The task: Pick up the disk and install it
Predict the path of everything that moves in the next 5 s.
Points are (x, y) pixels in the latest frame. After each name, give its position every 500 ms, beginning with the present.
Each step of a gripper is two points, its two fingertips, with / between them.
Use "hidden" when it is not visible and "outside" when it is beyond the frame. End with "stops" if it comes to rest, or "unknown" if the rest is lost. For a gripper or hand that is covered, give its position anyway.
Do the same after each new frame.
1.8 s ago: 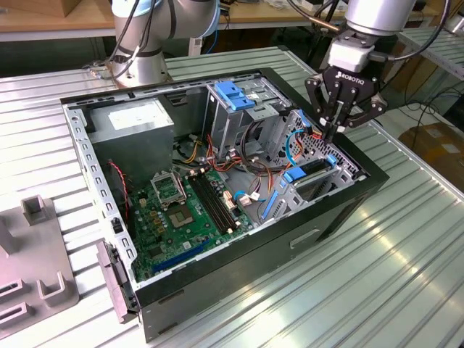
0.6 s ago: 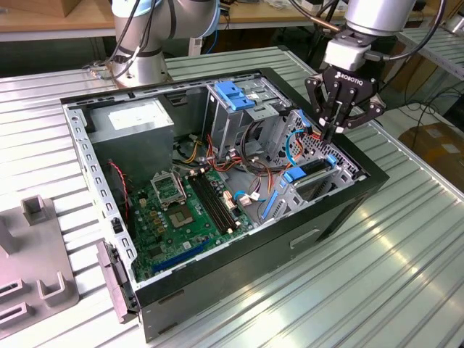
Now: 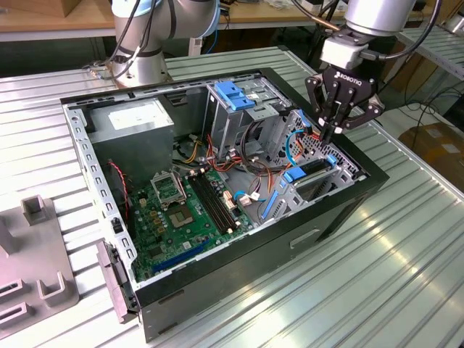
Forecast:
gripper: (325, 137)/(329, 139) (324, 138)/(328, 140) (324, 138)/(327, 140) (324, 139)/(327, 141) (323, 139)/(326, 141) (321, 140)/(324, 142) (321, 141)/(324, 144) (321, 143)/(324, 145) (321, 146)/(323, 149) (322, 150)/(325, 153) (320, 153)/(323, 155)

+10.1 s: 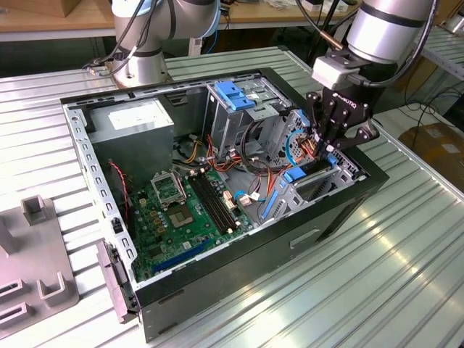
gripper: (319, 153)/(324, 157) (321, 154)/(321, 155) (321, 154)/(321, 155) (321, 154)/(321, 155) (321, 154)/(321, 154) (323, 150)/(324, 151) (329, 141)/(329, 142) (327, 138)/(327, 138) (322, 134)/(322, 134) (319, 129)/(319, 129) (317, 126)/(317, 126)

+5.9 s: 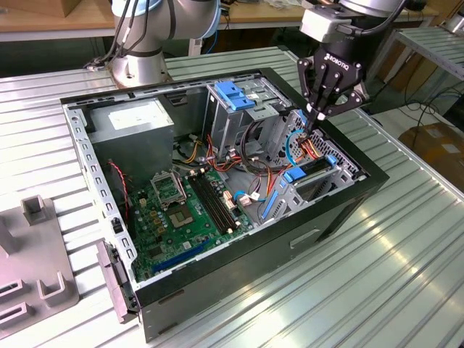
gripper: (313, 127)/(313, 127) (309, 124)/(315, 129) (306, 121)/(312, 125) (307, 123)/(313, 127) (305, 125)/(311, 130) (305, 127)/(311, 132) (307, 130)/(313, 134) (308, 134)/(314, 138) (310, 138)/(313, 140) (316, 145)/(318, 147) (315, 149)/(318, 151)

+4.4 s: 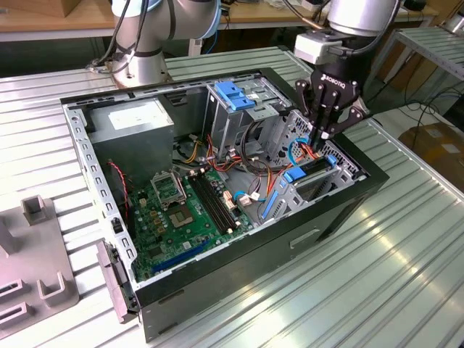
gripper: (315, 144)/(318, 146) (316, 149)/(318, 151) (317, 154)/(320, 157) (314, 155)/(316, 157) stops

